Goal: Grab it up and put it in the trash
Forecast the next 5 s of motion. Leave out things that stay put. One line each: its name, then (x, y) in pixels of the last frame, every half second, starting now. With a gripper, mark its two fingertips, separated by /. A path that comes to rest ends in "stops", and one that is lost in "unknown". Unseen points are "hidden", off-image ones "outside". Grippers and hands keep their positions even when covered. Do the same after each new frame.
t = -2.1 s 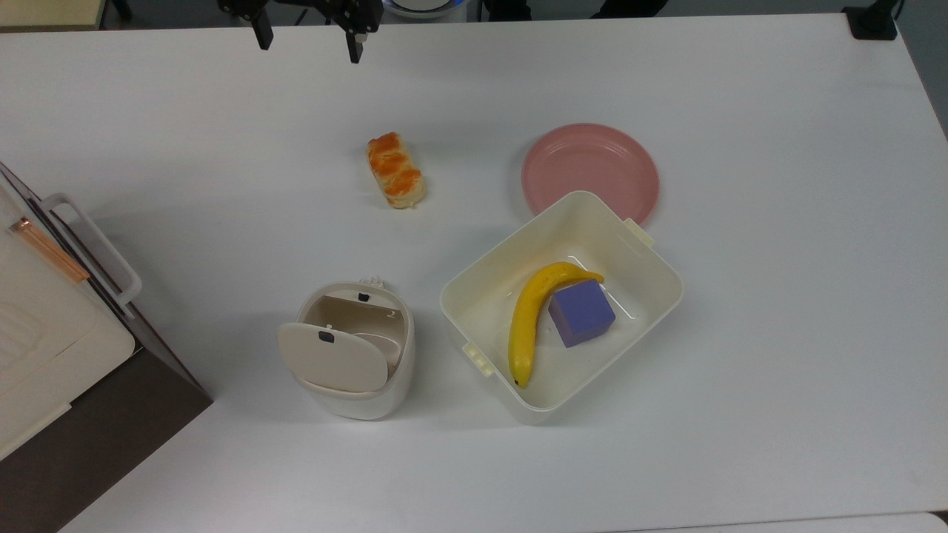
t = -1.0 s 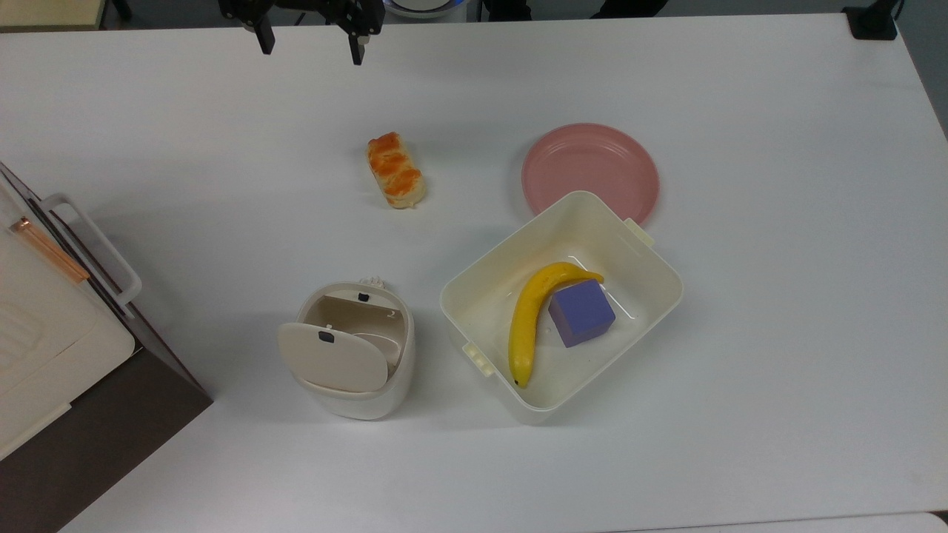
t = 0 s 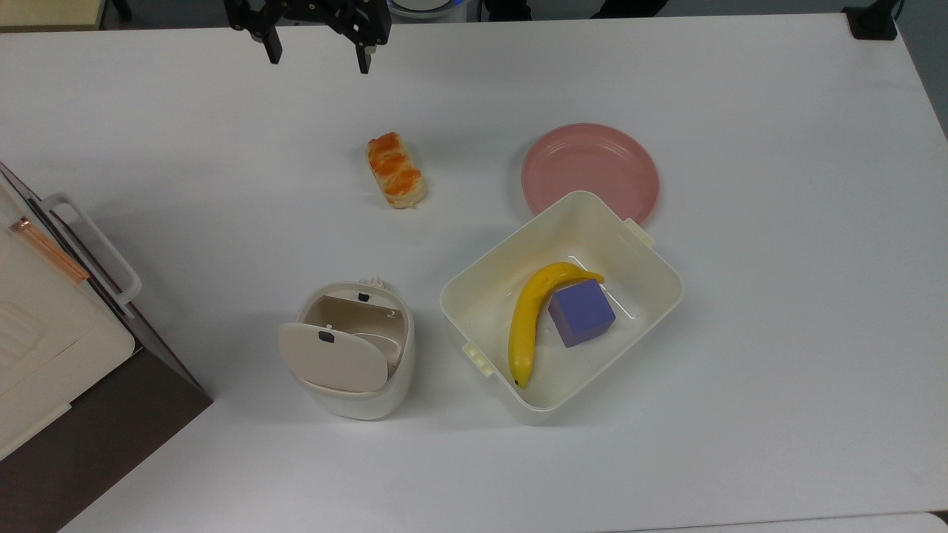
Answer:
gripper: (281, 60)/(361, 68) (280, 62)/(361, 71) (280, 65)/(361, 73) (292, 94)/(372, 102) (323, 171)/(397, 189) (326, 205)/(392, 227) (338, 234)/(400, 252) (342, 256)/(402, 273) (339, 275)/(398, 294) (344, 282)/(398, 298) (364, 292)/(380, 296)

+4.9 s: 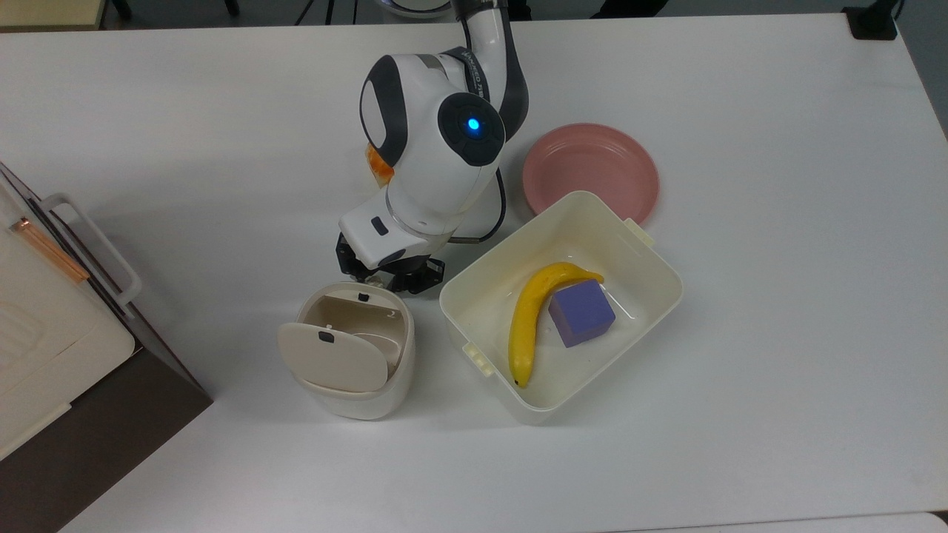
crumpled white paper: (373, 290) hidden (357, 241) (344, 206) (329, 238) (326, 277) (326, 301) hidden hidden hidden hidden
gripper: (358, 289)/(387, 298) (365, 293)/(374, 295) (353, 239)/(362, 239) (342, 200)/(353, 200) (334, 232)/(345, 233) (313, 289)/(323, 293) (334, 302)/(343, 305) (325, 301)/(349, 312) (303, 284)/(374, 315) (296, 242)/(374, 261) (269, 154)/(351, 161)

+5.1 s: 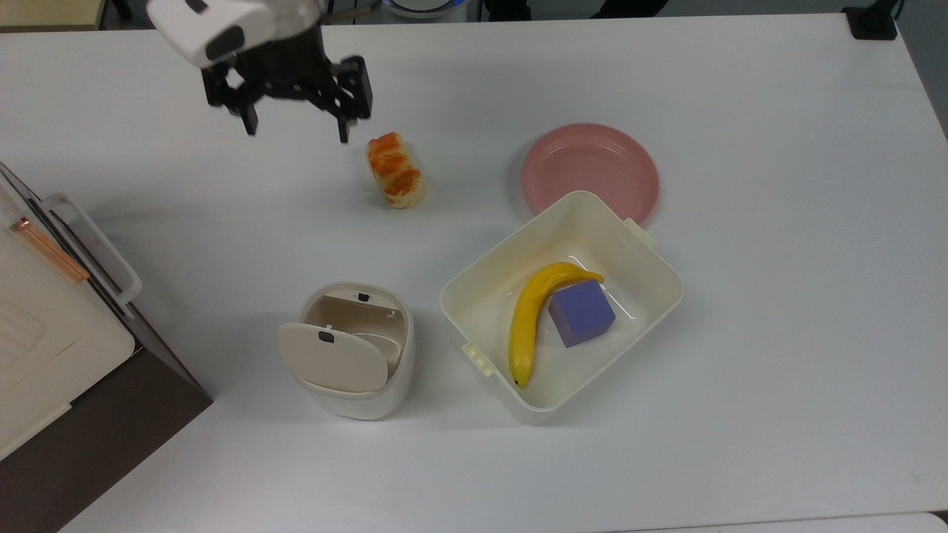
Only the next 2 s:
gripper: (257, 129)/(340, 136) (247, 104)/(329, 113) (243, 85)/(326, 97) (254, 62)/(339, 72) (269, 58)/(352, 67)

